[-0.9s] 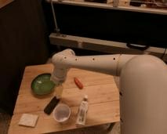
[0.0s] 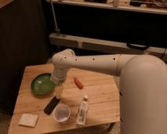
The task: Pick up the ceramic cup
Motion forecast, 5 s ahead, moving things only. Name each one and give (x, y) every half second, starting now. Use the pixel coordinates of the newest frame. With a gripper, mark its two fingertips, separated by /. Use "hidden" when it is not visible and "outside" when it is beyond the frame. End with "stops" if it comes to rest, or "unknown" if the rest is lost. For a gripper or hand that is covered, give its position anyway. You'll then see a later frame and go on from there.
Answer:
robot's right gripper: (56, 97)/(50, 81) (56, 97)/(50, 81) (56, 97)/(50, 81) (56, 97)/(50, 82) (58, 99)/(51, 83) (59, 102)/(53, 86) (59, 104)/(53, 87) (60, 106)/(53, 89) (60, 107)/(54, 90) (61, 108)/(55, 91) (62, 109)/(56, 92)

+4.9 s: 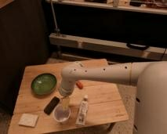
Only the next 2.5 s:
translucent white cup: (62, 113) (62, 113) (63, 113) (65, 110) (65, 108) (66, 108)
robot's right gripper: (62, 109)/(56, 92) (63, 110)/(57, 92) (63, 109)/(58, 95) (62, 105)/(60, 101) (62, 102)/(61, 99) (63, 102)/(61, 99)

